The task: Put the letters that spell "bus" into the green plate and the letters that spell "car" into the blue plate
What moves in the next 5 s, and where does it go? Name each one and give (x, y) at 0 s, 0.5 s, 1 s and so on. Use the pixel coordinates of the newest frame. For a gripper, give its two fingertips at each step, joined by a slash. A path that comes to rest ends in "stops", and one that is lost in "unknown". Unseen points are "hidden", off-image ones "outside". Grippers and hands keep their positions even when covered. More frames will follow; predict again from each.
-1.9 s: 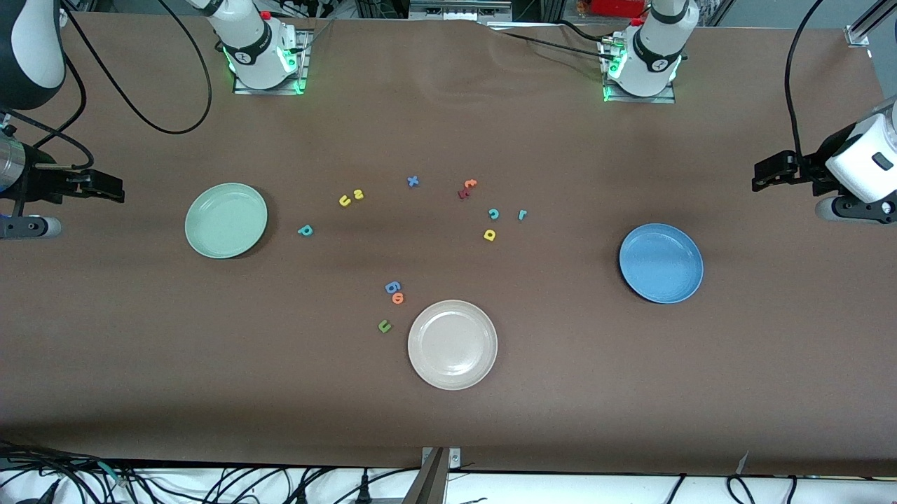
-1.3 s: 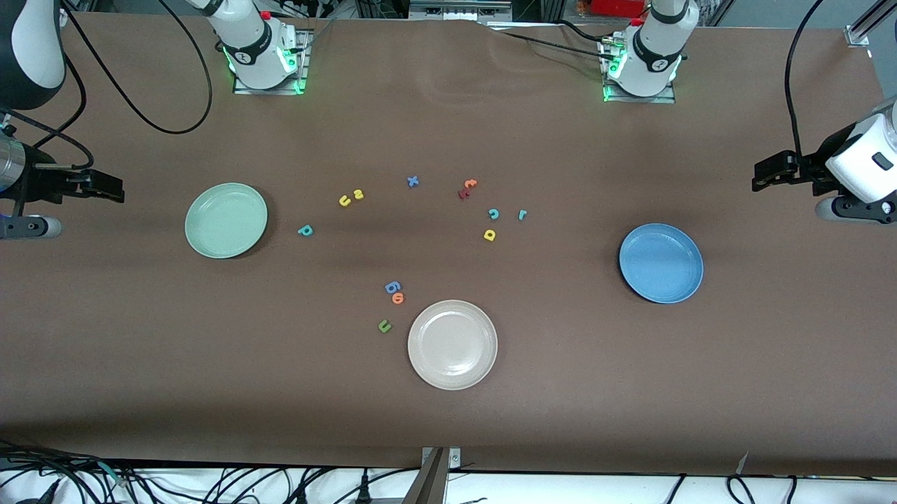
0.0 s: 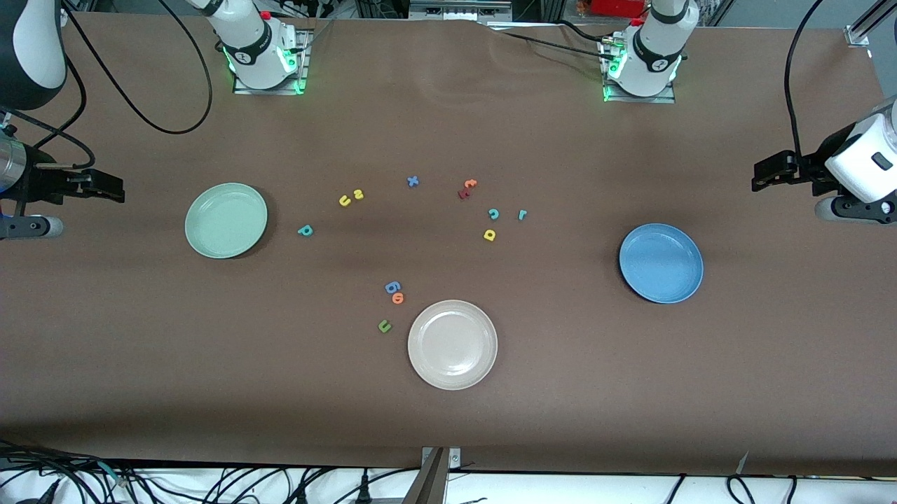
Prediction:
robot's left gripper: (755, 185)/(811, 190) (755, 185)/(811, 190) (754, 185)/(810, 190) (754, 185)/(810, 190) (754, 185)/(810, 190) (753, 185)/(809, 190) (743, 190)/(798, 195) (718, 211)/(768, 216) (632, 232)/(677, 236) (575, 240)/(615, 241) (529, 227)/(566, 226)
robot's right gripper: (65, 199)/(121, 197) (68, 200)/(124, 197) (69, 200)/(124, 198) (95, 200)/(146, 202) (174, 204)/(219, 213) (241, 215)/(280, 224) (268, 212)/(303, 220) (283, 222)/(317, 228) (290, 228)/(319, 233) (296, 230)/(315, 233) (299, 231)/(312, 233)

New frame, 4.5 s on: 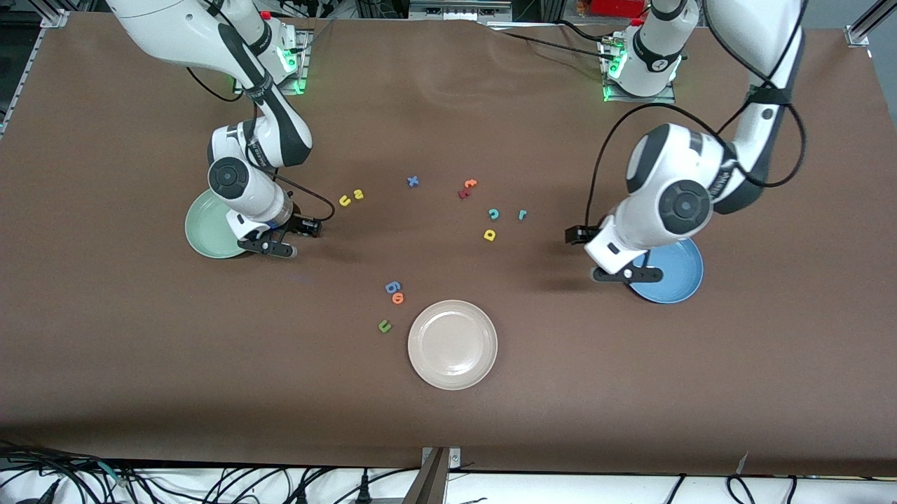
robot's left gripper: (573, 239)/(613, 240) (528, 227)/(565, 225) (516, 216)/(552, 216) (500, 209)/(533, 214) (504, 210)/(534, 217) (509, 212)/(529, 217) (512, 212)/(524, 215) (514, 213)/(522, 214) (515, 213)/(521, 214) (535, 215)/(541, 216) (579, 235)/(586, 237)
robot's right gripper: (296, 230)/(315, 233) (299, 231)/(312, 233) (287, 225)/(301, 228) (214, 222)/(228, 225) (210, 217)/(223, 219) (207, 216)/(220, 217) (192, 218)/(225, 220) (230, 208)/(266, 218) (292, 192)/(325, 207) (313, 186)/(340, 208) (326, 187)/(349, 209)

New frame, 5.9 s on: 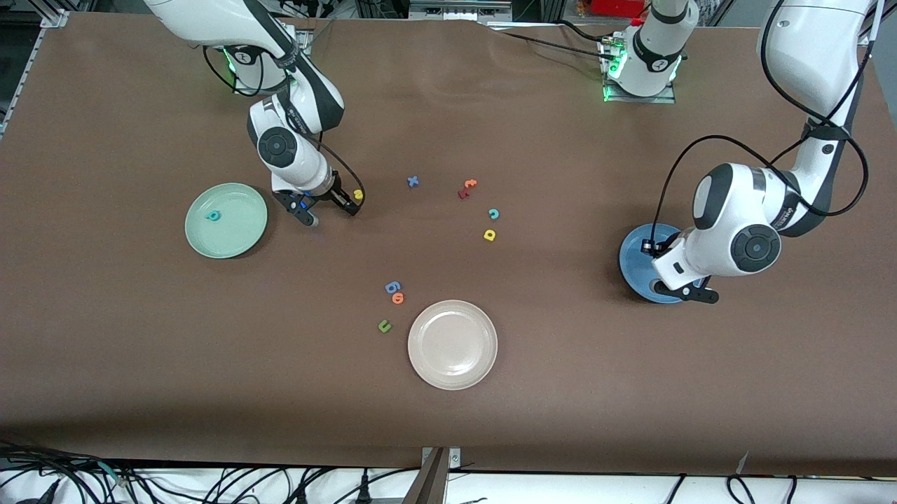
robot's left gripper: (651, 251)/(658, 253) (660, 252)/(674, 254) (617, 248)/(654, 256) (527, 239)/(563, 247) (483, 229)/(518, 237) (475, 229)/(508, 234) (475, 230)/(502, 234) (476, 229)/(494, 232) (479, 234)/(497, 236) (482, 235)/(493, 236) (490, 237)/(501, 238)
robot's right gripper: (332, 189)/(354, 208) (338, 194)/(353, 207) (342, 197)/(350, 204) (325, 198)/(332, 204) (271, 202)/(280, 208) (223, 206)/(233, 210) (226, 208)/(237, 211) (215, 204)/(244, 211) (261, 189)/(296, 205) (316, 179)/(346, 199) (341, 177)/(366, 199)

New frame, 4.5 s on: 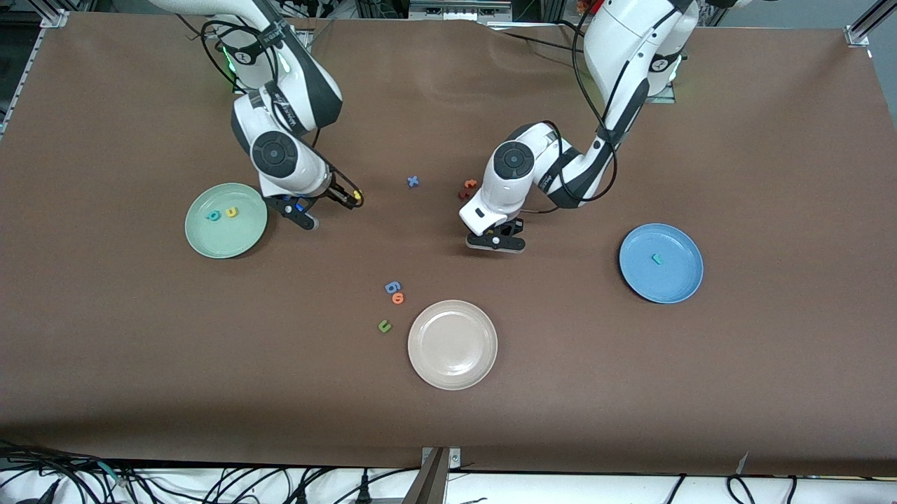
robot's left gripper: (482, 235)/(493, 236) (491, 238)/(502, 238) (548, 260)/(559, 262) (617, 266)/(629, 271) (650, 264)/(661, 269) (651, 266)/(662, 271) (634, 259)/(665, 273) (545, 233)/(581, 241) (494, 216)/(529, 213) (473, 210)/(505, 203) (476, 210)/(503, 204)
robot's right gripper: (317, 179)/(347, 199) (342, 177)/(366, 199) (348, 179)/(369, 198) (356, 185)/(368, 196) (358, 187)/(365, 194) (356, 185)/(363, 191) (327, 185)/(335, 192) (264, 200)/(273, 205) (239, 197)/(249, 201) (240, 197)/(250, 200) (224, 196)/(255, 207)

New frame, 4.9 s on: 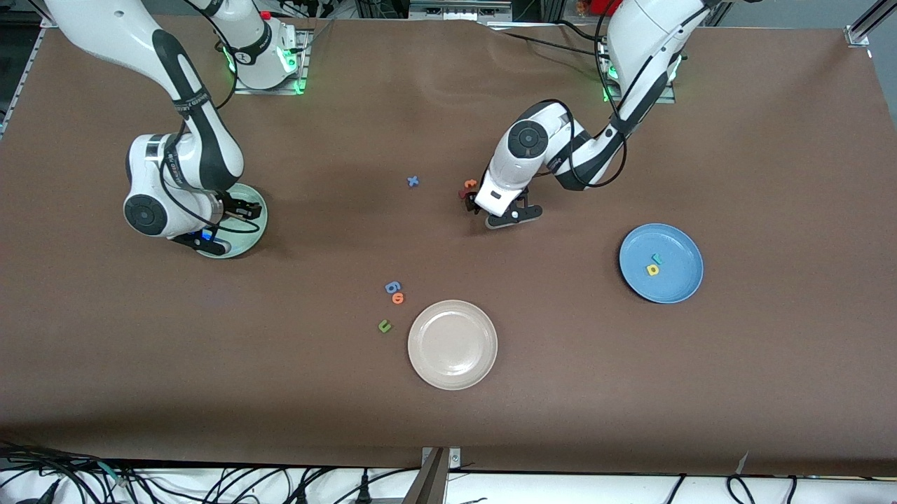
robot's left gripper: (475, 209)/(503, 203) (479, 211)/(503, 206) (483, 211)/(501, 208) (486, 211)/(499, 208) (488, 210)/(498, 208) (490, 208)/(498, 207) (491, 209)/(498, 207) (516, 227)/(523, 225) (586, 256)/(594, 256) (644, 257)/(652, 258) (656, 257)/(682, 263)
robot's right gripper: (229, 197)/(256, 206) (192, 201)/(232, 213) (140, 208)/(186, 219) (97, 198)/(148, 206) (92, 203)/(143, 207) stops

